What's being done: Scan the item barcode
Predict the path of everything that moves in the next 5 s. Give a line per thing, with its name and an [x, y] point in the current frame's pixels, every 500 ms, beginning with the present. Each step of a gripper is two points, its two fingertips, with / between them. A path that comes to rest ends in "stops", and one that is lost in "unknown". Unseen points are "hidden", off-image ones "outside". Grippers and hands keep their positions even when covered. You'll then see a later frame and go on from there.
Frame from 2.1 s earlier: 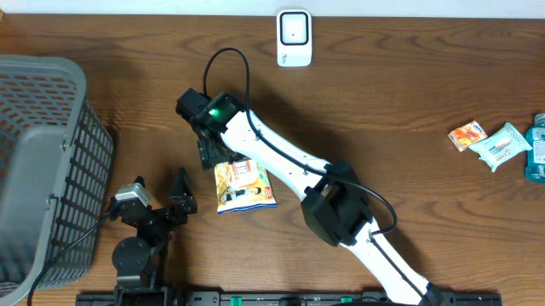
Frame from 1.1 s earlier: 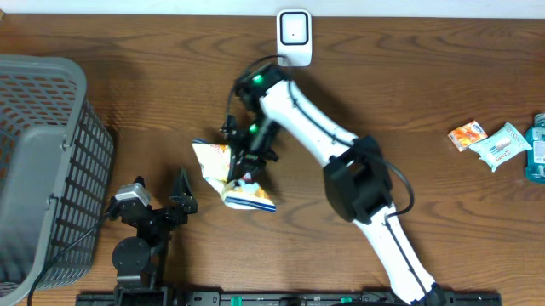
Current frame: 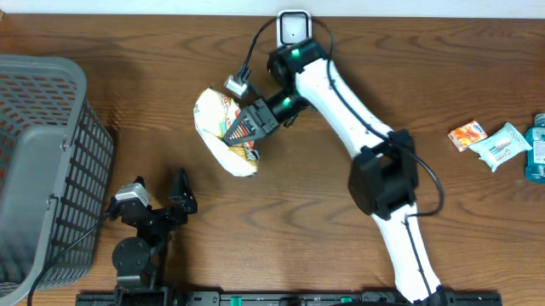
yellow and white snack bag: [225, 133] [257, 149] [290, 165] [312, 167] [320, 150] [323, 125] [320, 86] [316, 62] [309, 62] [370, 57] [457, 87]
robot's right gripper: [225, 141]/[225, 141] [260, 157]/[259, 156] [303, 173]/[303, 172] [301, 188]/[301, 188] [306, 176]/[306, 176] [333, 137]/[333, 137] [326, 84]/[326, 84] [314, 55]/[314, 55] [304, 56]/[305, 56] [381, 56]/[382, 56] [485, 77]/[486, 77]

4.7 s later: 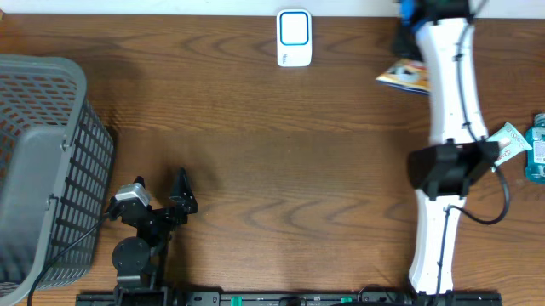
yellow and white snack bag: [409, 55] [489, 108] [501, 106] stops
robot's right gripper: [432, 54]/[432, 54] [496, 98]/[497, 100] [501, 68]/[510, 108] [487, 8]/[524, 46] [479, 55]/[533, 75] [519, 92]/outside outside [500, 113]/outside [445, 138]/[501, 137] [430, 156]/[481, 153] [412, 162]/[458, 160]

